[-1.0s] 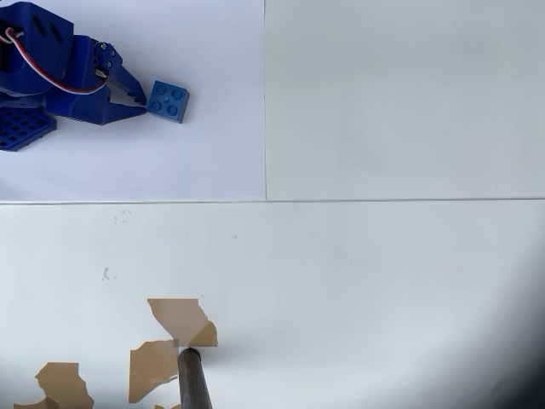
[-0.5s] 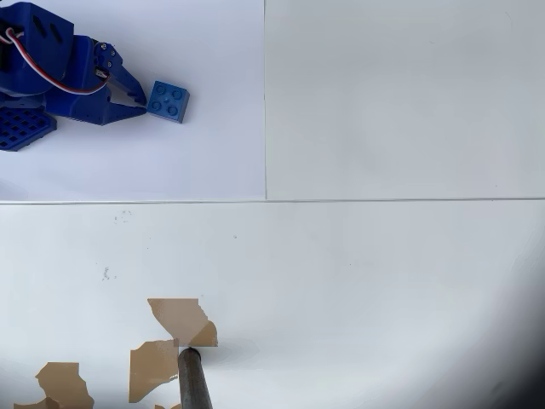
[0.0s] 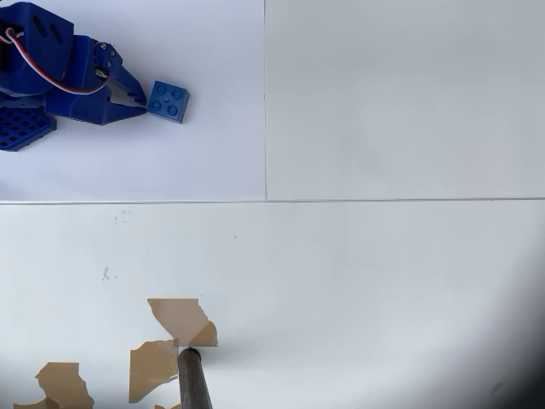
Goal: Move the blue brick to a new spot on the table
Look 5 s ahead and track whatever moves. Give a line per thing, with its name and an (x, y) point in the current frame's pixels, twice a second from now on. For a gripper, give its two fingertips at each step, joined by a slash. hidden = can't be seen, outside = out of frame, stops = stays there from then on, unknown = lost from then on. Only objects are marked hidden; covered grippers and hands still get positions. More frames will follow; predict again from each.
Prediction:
blue brick: (169, 102) (169, 102) (169, 102) (169, 102) (169, 102) (169, 102) (169, 111) (149, 160) (98, 204) (76, 251) (63, 303)
gripper: (146, 107)/(146, 107) (146, 107)/(146, 107) (146, 107)/(146, 107) (141, 103)/(141, 103) (145, 104)/(148, 95) (169, 125)/(184, 86) (169, 128)/(178, 109) (149, 171)/(163, 155) (95, 212)/(114, 204) (69, 248)/(90, 245) (57, 304)/(78, 303)

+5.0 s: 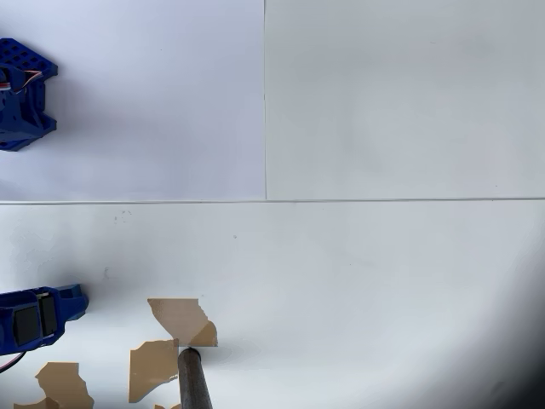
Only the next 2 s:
gripper: (57, 304)/(78, 303) (47, 306)/(81, 305) (96, 234)/(104, 231) (178, 75)/(178, 74) (163, 89)/(163, 89)

